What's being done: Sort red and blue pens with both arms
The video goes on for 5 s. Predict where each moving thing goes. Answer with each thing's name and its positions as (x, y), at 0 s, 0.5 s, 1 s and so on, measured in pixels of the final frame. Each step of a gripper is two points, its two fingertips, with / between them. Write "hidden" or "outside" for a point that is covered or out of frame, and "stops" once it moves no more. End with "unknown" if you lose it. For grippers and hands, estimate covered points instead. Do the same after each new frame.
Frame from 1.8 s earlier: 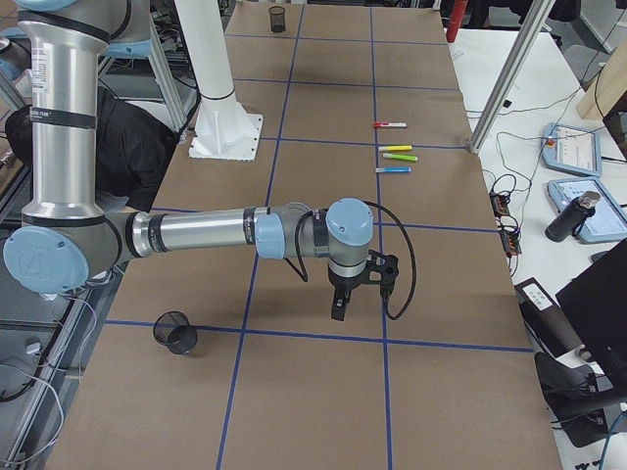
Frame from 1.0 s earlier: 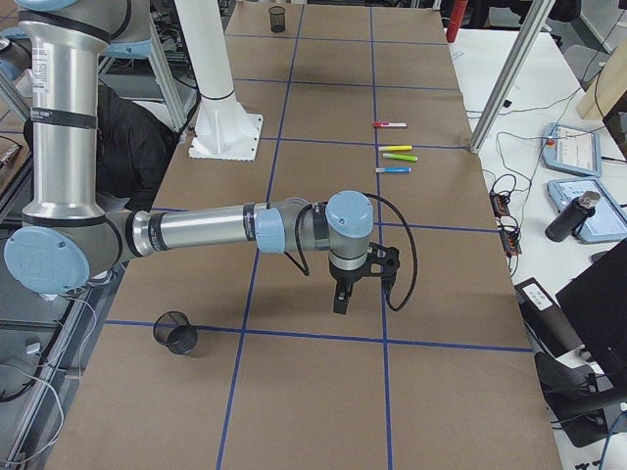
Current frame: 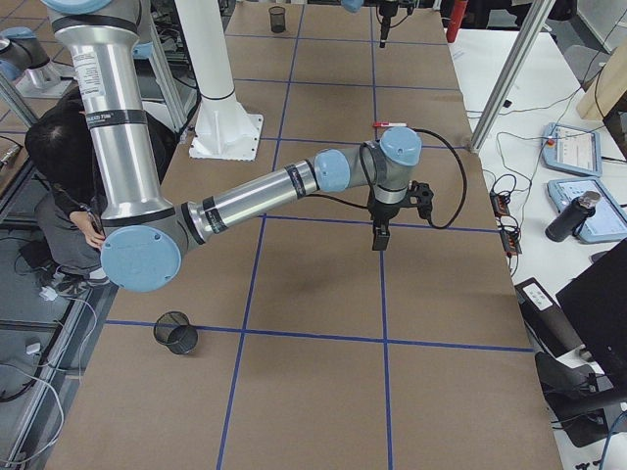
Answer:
white pen with red cap: (390, 124) hidden hidden hidden hidden hidden hidden hidden hidden hidden (404, 56)
robot's left gripper: (383, 45)/(382, 53) (386, 82)/(385, 93) (387, 106)/(386, 118) (385, 117)/(383, 128) (383, 123)/(381, 133) (381, 126)/(380, 133) (380, 128)/(379, 133) (383, 127)/(383, 129) (389, 114)/(389, 116) (390, 90)/(390, 92) (394, 62)/(395, 64)
robot's right gripper: (374, 221)/(376, 249) (374, 214)/(378, 240) (375, 206)/(379, 232) (377, 201)/(383, 226) (381, 195)/(387, 221) (382, 194)/(388, 219) (385, 191)/(392, 216) (392, 186)/(399, 210) (401, 171)/(406, 194) (408, 163)/(410, 184) (405, 154)/(408, 173)

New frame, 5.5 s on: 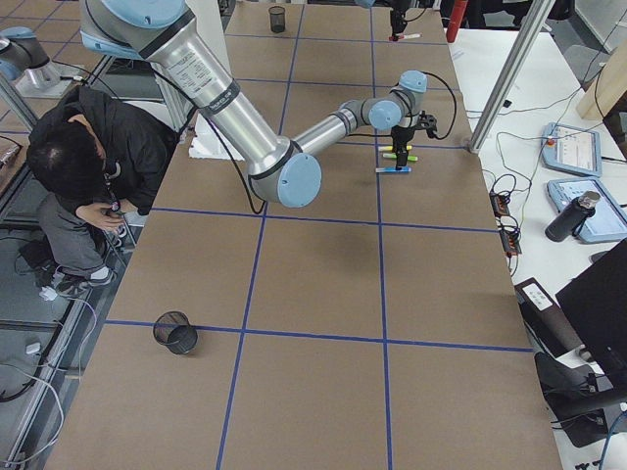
blue pen: (393, 169) (393, 169) (393, 169) (393, 169) (393, 169) (395, 168) (400, 164) (407, 162) (419, 172) (428, 183) (433, 201)
white pen with red cap: (405, 37) (389, 21) hidden hidden hidden hidden hidden hidden hidden hidden hidden
robot's left gripper: (394, 44)/(395, 46) (380, 29)/(382, 31) (369, 14)/(370, 16) (367, 10)/(368, 12) (368, 8)/(369, 10) (367, 7)/(368, 8) (365, 6)/(366, 8) (354, 5)/(355, 7) outside outside outside
robot's right gripper: (394, 153)/(398, 170) (390, 159)/(393, 174) (389, 163)/(391, 175) (386, 165)/(388, 174) (382, 167)/(383, 174) (381, 168)/(382, 174) (385, 167)/(385, 170) (393, 159)/(393, 162) (403, 167)/(404, 170) (415, 185)/(417, 188) (424, 204)/(427, 208)

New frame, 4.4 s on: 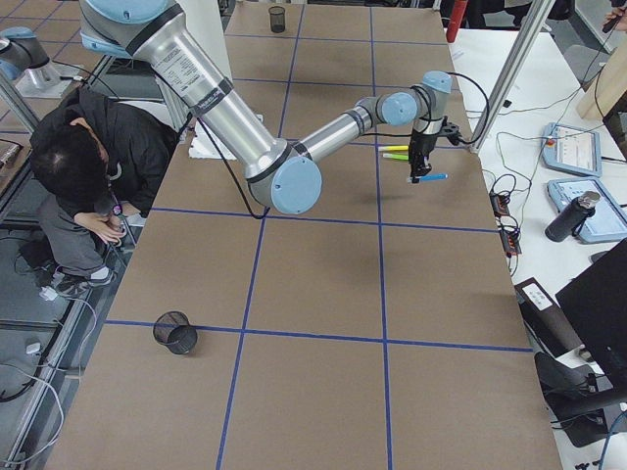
blue pen: (427, 178) (432, 196) (437, 214) (437, 229) (426, 237) (413, 246) (390, 266) (366, 286) (319, 299) (258, 307) (197, 314)
robot's left gripper: outside outside outside (272, 1)/(275, 2) (269, 5)/(272, 6) (268, 4)/(277, 7) (273, 1)/(288, 5) outside outside outside outside
robot's right gripper: (413, 180)/(414, 183) (422, 198)/(424, 202) (428, 223)/(430, 227) (419, 227)/(422, 231) (411, 229)/(413, 233) (395, 244)/(397, 249) (376, 257)/(378, 262) (352, 280)/(354, 286) (309, 312)/(310, 318) (254, 334)/(254, 342) (186, 323)/(184, 330)

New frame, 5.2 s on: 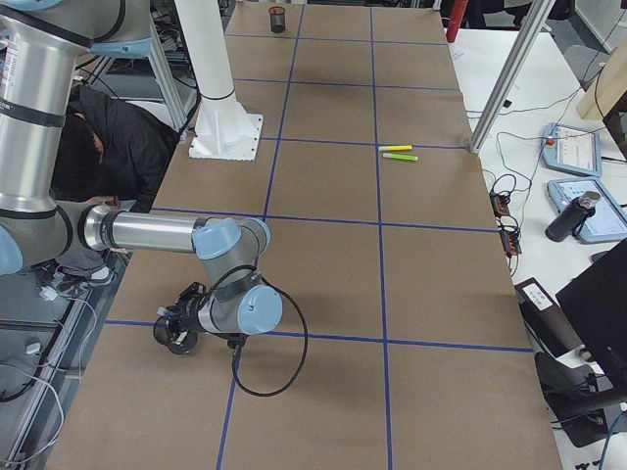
blue pen: (174, 317) (164, 306) (157, 307) (152, 309) (147, 311) hidden hidden hidden (168, 332) stops
robot's left gripper: outside outside outside outside outside outside outside outside outside outside/(351, 4) outside/(350, 4)
robot's right gripper: (171, 311)/(168, 318) (159, 296)/(155, 302) (157, 301)/(152, 306) (144, 296)/(139, 301) (143, 296)/(138, 301) (162, 297)/(140, 318) (202, 311)/(176, 340) (250, 337)/(227, 369) (298, 340)/(287, 378) (343, 321)/(335, 359) (362, 292)/(353, 328)

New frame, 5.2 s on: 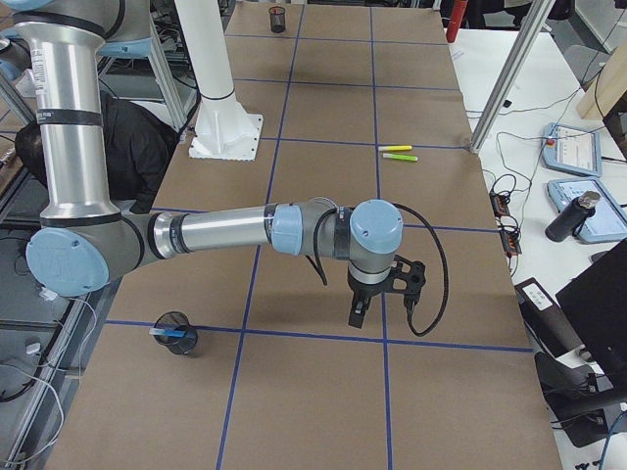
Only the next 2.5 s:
robot's right gripper: (367, 284)/(358, 319) (366, 276)/(359, 309) (362, 282)/(357, 314) (355, 289)/(353, 322) stops

